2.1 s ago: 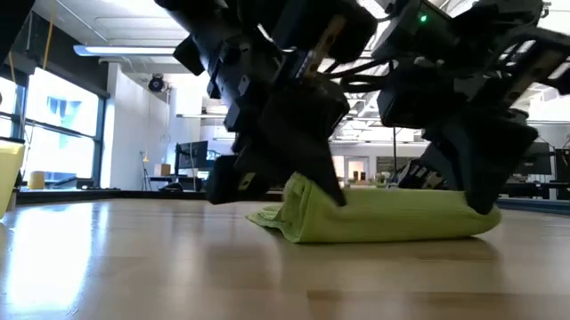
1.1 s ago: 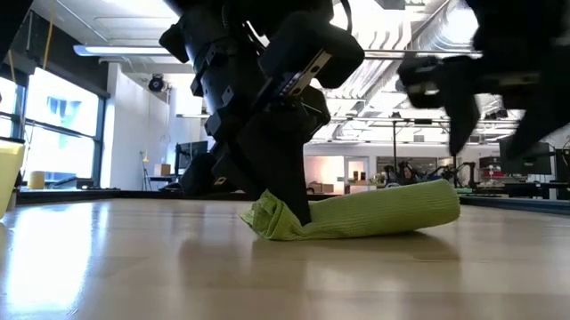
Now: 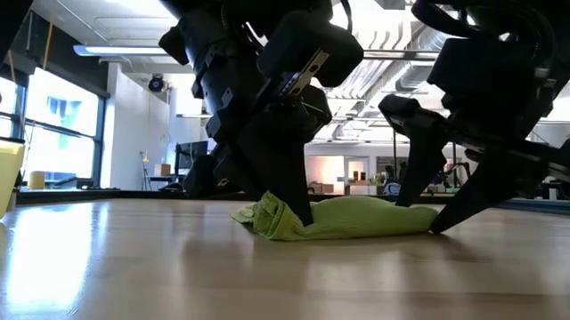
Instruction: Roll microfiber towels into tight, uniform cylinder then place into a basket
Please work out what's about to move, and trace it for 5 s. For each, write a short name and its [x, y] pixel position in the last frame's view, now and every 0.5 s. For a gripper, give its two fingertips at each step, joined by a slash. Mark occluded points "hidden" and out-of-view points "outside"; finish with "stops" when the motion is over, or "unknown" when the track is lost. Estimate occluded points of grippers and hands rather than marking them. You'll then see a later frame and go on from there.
green microfiber towel: [342, 219] [335, 217] [332, 211] [332, 213] [333, 216] [359, 219] [375, 221] [343, 220] stops
robot's left gripper: [304, 233]/[306, 232] [303, 217]/[311, 210] [302, 155]/[300, 142] [311, 179]/[307, 177] [302, 217]/[298, 234] [315, 242]/[316, 242] [352, 217]/[356, 213] [293, 249]/[296, 247] [296, 249]/[298, 248] [302, 246]/[304, 245] [303, 246]/[305, 244]
robot's right gripper: [431, 237]/[400, 217] [428, 245]/[426, 244] [439, 253]/[439, 253] [432, 250]/[432, 250] [433, 250]/[432, 250] [478, 242]/[477, 242] [509, 227]/[508, 228] [465, 217]/[446, 225] [476, 166]/[442, 162] [472, 216]/[435, 202] [458, 197]/[423, 179]

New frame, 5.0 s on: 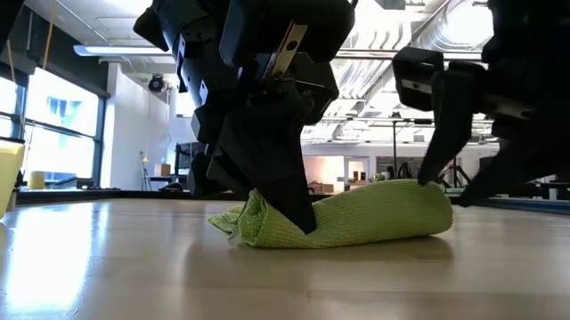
green microfiber towel: [340, 218] [338, 220] [340, 212] [342, 204] [378, 210] [369, 209] [361, 217] [353, 226] [367, 217] [347, 228] [335, 229]
robot's left gripper: [303, 246]/[305, 244] [303, 246]/[305, 244] [320, 239]/[324, 236] [308, 151]/[314, 129] [360, 97]/[363, 78] [355, 143]/[365, 149] [334, 211]/[346, 232] [348, 245]/[352, 243] [366, 199]/[368, 196] [296, 255]/[297, 253] [273, 267]/[274, 266]
robot's right gripper: [458, 197]/[423, 179] [443, 219]/[397, 196] [448, 258]/[418, 246] [451, 259]/[449, 258] [478, 235]/[477, 236] [451, 229]/[451, 230] [441, 227]/[441, 227] [444, 225]/[443, 225] [489, 230]/[488, 231] [510, 217]/[493, 223] outside/[509, 137]

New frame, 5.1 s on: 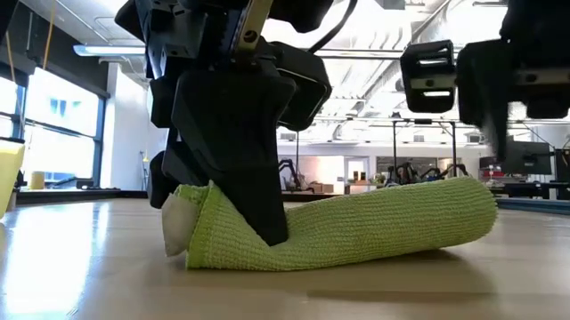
green microfiber towel: [333, 228] [331, 229] [328, 229] [329, 229] [335, 230] [326, 231] [315, 230] [312, 222] [378, 222] [363, 221] [348, 220]
robot's left gripper: [274, 266]/[275, 265] [278, 265]/[280, 264] [281, 264]/[282, 263] [282, 264]/[284, 263] [293, 261]/[294, 260] [294, 260]/[295, 259] [297, 248]/[299, 247] [273, 230]/[284, 219] [257, 163]/[259, 154] outside [331, 144]/[324, 151]
robot's right gripper: outside/[502, 152] [542, 194]/[473, 178] [473, 203]/[423, 184] [530, 154]/[463, 142] [499, 230]/[439, 208] [453, 229]/[408, 206] [437, 251]/[386, 225] [419, 251]/[417, 250] [521, 276]/[518, 276] outside [433, 237]/[432, 237]

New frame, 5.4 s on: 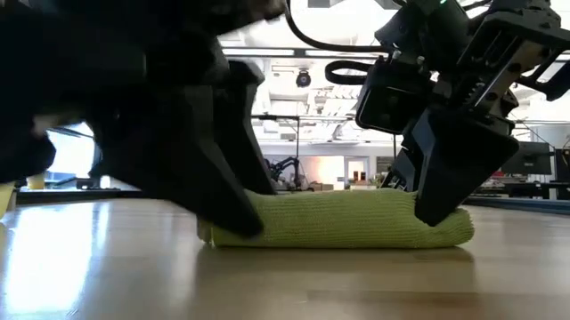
green microfiber towel: [337, 220] [329, 221] [322, 222] [321, 222] [330, 223] [342, 222] [343, 218] [348, 216] [350, 217] [351, 218] [341, 212]
robot's left gripper: [285, 190]/[274, 212] [267, 246]/[268, 251] [255, 262]/[257, 260] [268, 258]/[271, 256] [284, 254]/[287, 252] [326, 236]/[334, 229] [289, 181]/[288, 162] [299, 122]/[299, 114] [326, 111]/[334, 90] [324, 204]/[333, 226] [296, 249]/[308, 255]
robot's right gripper: [424, 233]/[424, 233] [429, 226]/[424, 230] [425, 195]/[412, 199] [480, 156]/[455, 151] [463, 210]/[411, 186] [443, 249]/[421, 239] [455, 260]/[454, 260] [494, 253]/[493, 253] [448, 234]/[447, 234] [432, 228]/[430, 230] [440, 190]/[417, 201]

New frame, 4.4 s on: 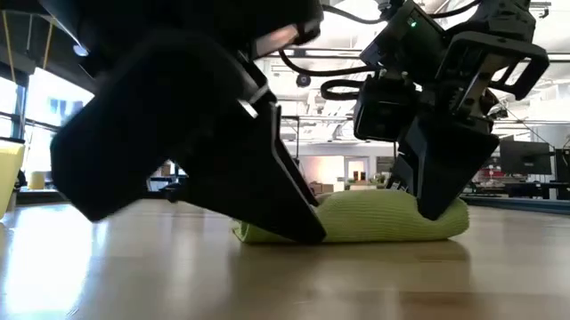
green microfiber towel: [351, 218] [343, 213] [342, 210] [345, 210] [349, 211] [354, 212] [354, 212] [347, 214] [338, 213] [337, 208] [338, 206]
robot's left gripper: [325, 195]/[333, 216] [296, 245]/[308, 254] [299, 253]/[316, 253] [332, 248]/[352, 242] [338, 238]/[359, 229] [334, 239]/[355, 231] [334, 239]/[355, 230] [335, 227]/[354, 219] [270, 214]/[277, 212] [188, 189]/[175, 195] [350, 84]/[363, 74]
robot's right gripper: [431, 230]/[430, 231] [444, 199]/[424, 213] [461, 177]/[429, 171] [440, 205]/[409, 188] [443, 243]/[410, 227] [474, 180]/[434, 170] [457, 192]/[421, 173] [439, 236]/[407, 216] [438, 244]/[435, 243] [445, 242]/[442, 242] [433, 230]/[431, 231]

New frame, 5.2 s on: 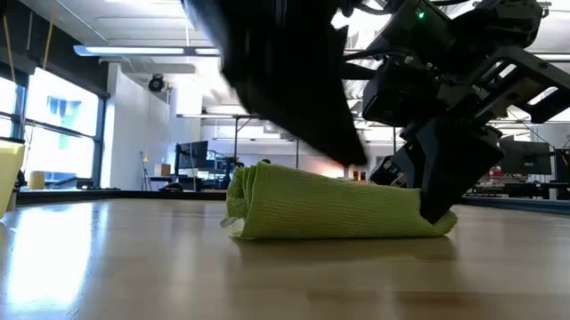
green microfiber towel: [338, 206] [337, 209] [335, 210] [334, 210] [329, 210] [320, 205] [313, 202] [312, 205] [283, 188] [145, 122] [7, 55]
robot's left gripper: [359, 144]/[373, 142] [353, 213]/[364, 222] [332, 238]/[351, 241] [335, 237]/[355, 239] [332, 202]/[349, 204] [313, 164]/[325, 159] [346, 152]/[364, 157] [337, 202]/[350, 213] [319, 215]/[321, 216] [196, 109]/[196, 109] outside
robot's right gripper: [432, 230]/[429, 231] [433, 226]/[423, 230] [448, 167]/[416, 173] [446, 197]/[411, 183] [421, 228]/[394, 215] [411, 225]/[404, 224] [413, 226]/[404, 224] [417, 229]/[409, 227] [455, 217]/[431, 213] [470, 141]/[445, 142] [451, 119]/[430, 121]

